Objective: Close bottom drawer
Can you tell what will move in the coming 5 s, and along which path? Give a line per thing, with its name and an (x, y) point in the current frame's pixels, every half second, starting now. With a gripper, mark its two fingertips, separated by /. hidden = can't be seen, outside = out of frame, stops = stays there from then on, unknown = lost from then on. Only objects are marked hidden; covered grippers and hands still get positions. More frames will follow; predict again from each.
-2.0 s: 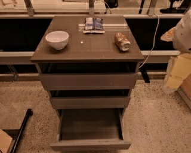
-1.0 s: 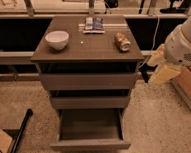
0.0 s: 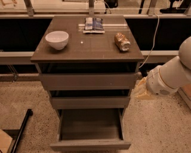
robot gripper: (135, 89)/(133, 96) (133, 94)/(133, 100) (127, 107)/(127, 111) (123, 112)/(124, 115) (120, 117)/(121, 120) (117, 121)/(118, 124) (116, 125)/(116, 128) (114, 128)/(115, 131) (115, 136)/(115, 139) (114, 141)/(114, 144) (112, 142)/(112, 145)

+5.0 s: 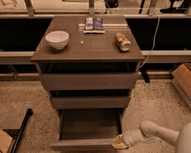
gray drawer: (91, 130) (91, 130) (91, 128) (91, 126) (91, 123) (91, 120) (91, 117) (91, 114) (91, 113) (91, 110) (91, 109)
robot gripper: (112, 142)/(112, 145) (111, 145)/(111, 147) (109, 144)/(109, 147) (106, 142)/(107, 144) (105, 139)/(105, 141) (104, 135)/(104, 137) (102, 131)/(103, 133) (102, 129)/(102, 131) (101, 124)/(102, 126) (101, 122)/(101, 124) (100, 121)/(100, 124)

